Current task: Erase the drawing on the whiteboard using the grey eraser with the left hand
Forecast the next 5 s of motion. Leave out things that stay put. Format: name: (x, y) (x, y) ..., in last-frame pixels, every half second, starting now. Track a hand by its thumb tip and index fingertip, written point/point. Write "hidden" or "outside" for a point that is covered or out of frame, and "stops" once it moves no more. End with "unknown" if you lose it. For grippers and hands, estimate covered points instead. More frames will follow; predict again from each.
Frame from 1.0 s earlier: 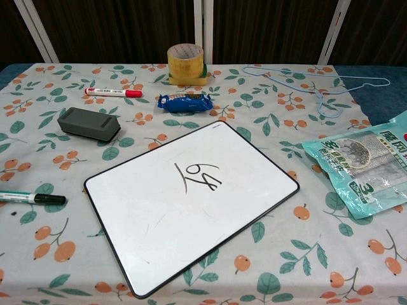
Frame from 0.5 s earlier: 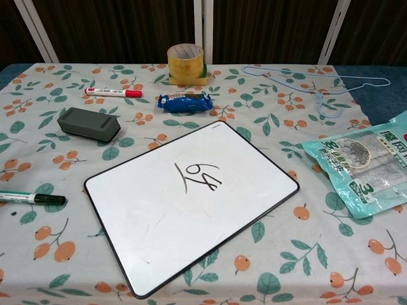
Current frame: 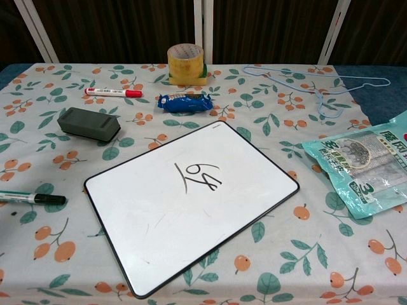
grey eraser: (89, 125) (89, 125) (89, 125) (89, 125) (88, 126) (88, 126) (109, 116) (143, 140) (169, 175) (175, 188) (183, 182)
left robot hand: outside (74, 129)/(114, 84) (79, 132)/(111, 103) (80, 134)/(105, 112) (82, 132)/(99, 115) (83, 133)/(98, 116) (101, 125)/(117, 105) (135, 150)/(153, 126) (162, 187)/(182, 161) (171, 200)/(190, 176) (180, 196)/(199, 171)

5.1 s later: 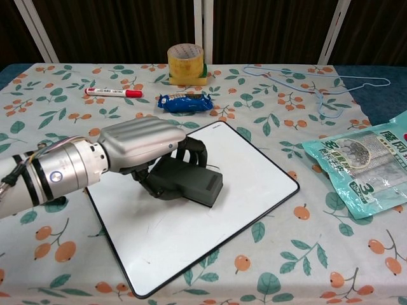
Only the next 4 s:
grey eraser: (184, 180) (188, 168) (192, 159) (196, 158) (199, 181) (171, 179) (104, 113) (72, 112) (72, 124)
left robot hand: (182, 194)/(201, 169) (186, 180)/(203, 157) (190, 172)/(205, 148) (195, 170)/(209, 147) (196, 195)/(215, 170) (166, 192)/(187, 166) (100, 127)/(113, 101) (69, 126)/(85, 93) (59, 132)/(77, 77)

